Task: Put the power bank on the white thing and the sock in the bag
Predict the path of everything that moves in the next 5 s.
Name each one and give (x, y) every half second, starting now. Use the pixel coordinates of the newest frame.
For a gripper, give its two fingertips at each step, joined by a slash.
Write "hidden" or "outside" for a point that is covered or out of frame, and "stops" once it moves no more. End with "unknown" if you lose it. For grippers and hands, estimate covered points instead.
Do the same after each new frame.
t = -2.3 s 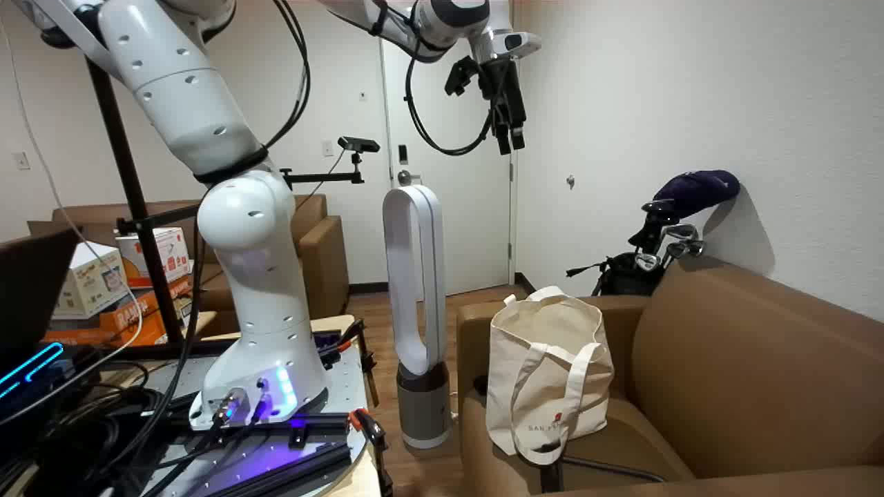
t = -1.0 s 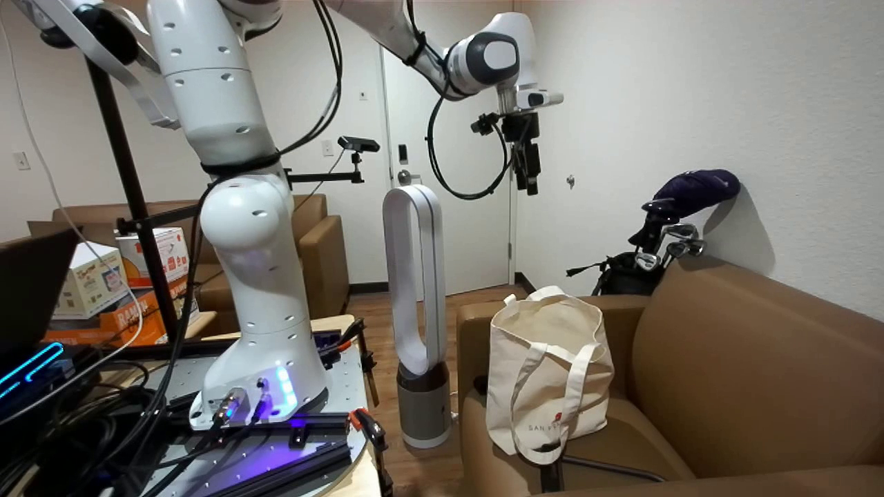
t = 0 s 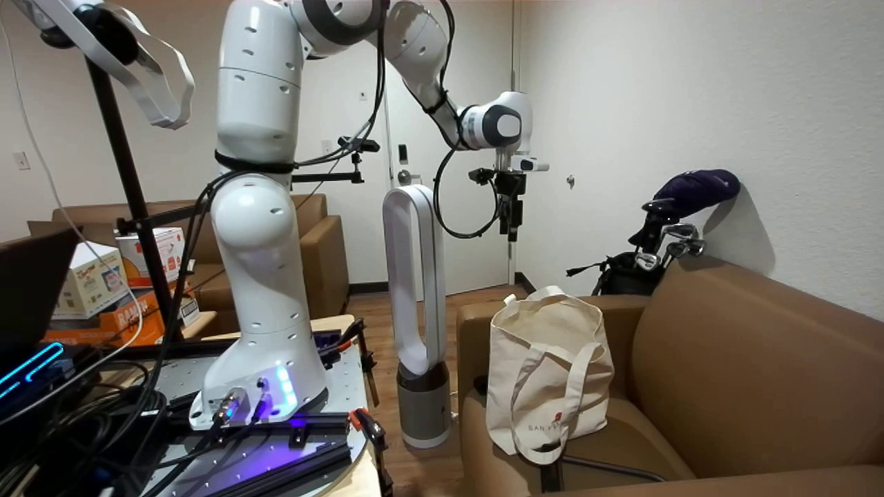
gripper: (512, 242)/(505, 235) (487, 274)/(481, 265) (489, 287)/(483, 275) (506, 296)/(500, 284) (520, 299)/(516, 286) (527, 308)/(526, 296) (521, 310)/(521, 300) (520, 306)/(519, 301) (515, 296)/(513, 291) (505, 243)/(500, 240) (498, 232)/(493, 229)

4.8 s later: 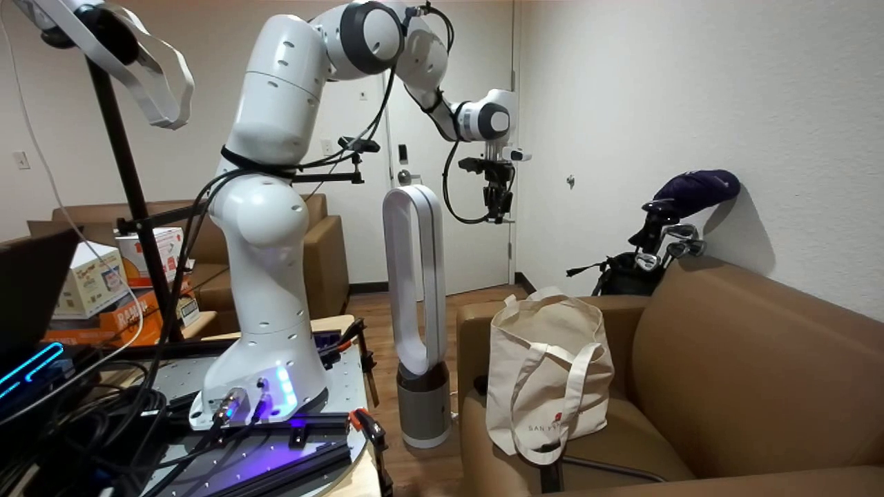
small flat power bank: (501, 221) (500, 219) (461, 168) (448, 156) (428, 164) (411, 169) (406, 179) stops
gripper: (499, 225)/(493, 222) (500, 221)/(494, 220) (462, 170)/(455, 171) (454, 159)/(447, 159) (428, 168)/(421, 167) (411, 171)/(404, 170) (405, 182)/(398, 180) (407, 188)/(399, 186) (414, 186)/(400, 182) (445, 169)/(430, 168) (489, 152)/(475, 155)

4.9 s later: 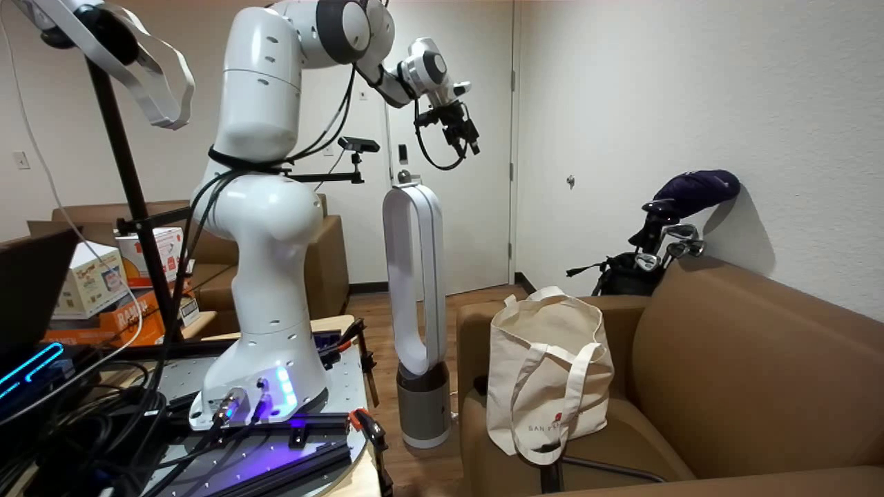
gripper: (478, 153)/(465, 155) (499, 173)/(488, 176) (489, 223)/(479, 224) (485, 233)/(475, 234) (494, 278)/(488, 273) (490, 312)/(484, 302) (494, 310)/(487, 301) (487, 342)/(480, 330) (490, 361)/(481, 345) stops

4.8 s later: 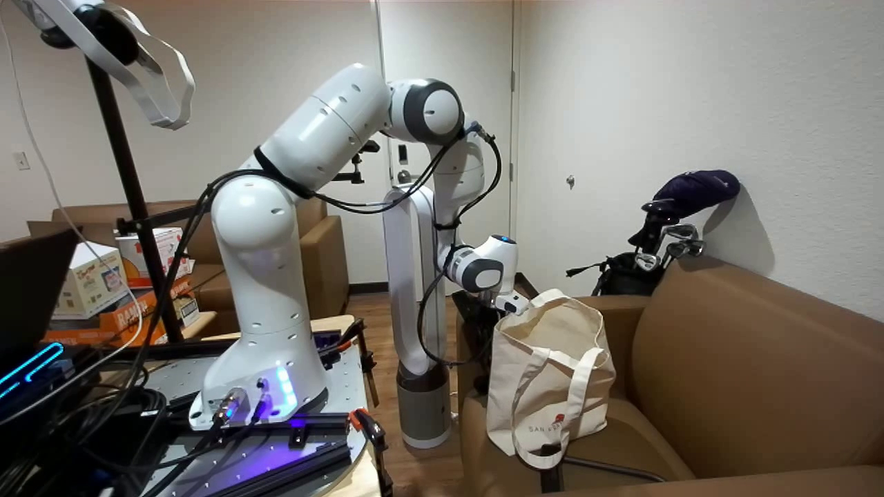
dark navy sock: (493, 387) (493, 387) (493, 387) (493, 387) (493, 387) (493, 386) (489, 380) (488, 364) (489, 323) (489, 265) (533, 250)
gripper: (490, 364)/(480, 346) (492, 373)/(480, 354) (494, 387)/(481, 367) (495, 389)/(483, 370) (492, 385)/(486, 376) (489, 378)/(488, 377) (492, 365)/(490, 363) (495, 336)/(494, 335) (499, 291)/(498, 290) (495, 242)/(494, 241) (519, 205)/(518, 205)

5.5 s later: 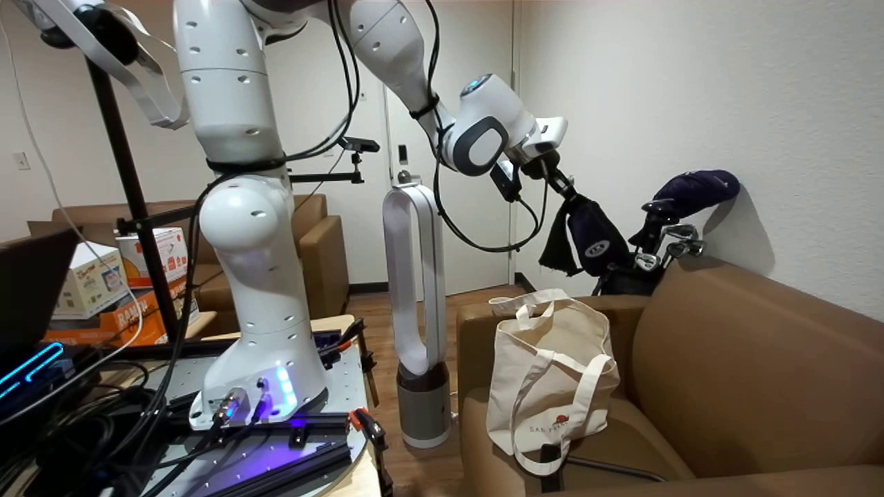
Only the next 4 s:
dark navy sock: (584, 237) (553, 278) (522, 318) (516, 324) (514, 324) hidden hidden hidden hidden
gripper: (577, 205)/(576, 204) (553, 288)/(553, 286) (511, 311)/(511, 309) (509, 318)/(507, 309) (510, 318)/(506, 299) (510, 315)/(506, 295) (504, 307)/(498, 289) (492, 275)/(481, 262) (484, 257)/(473, 246)

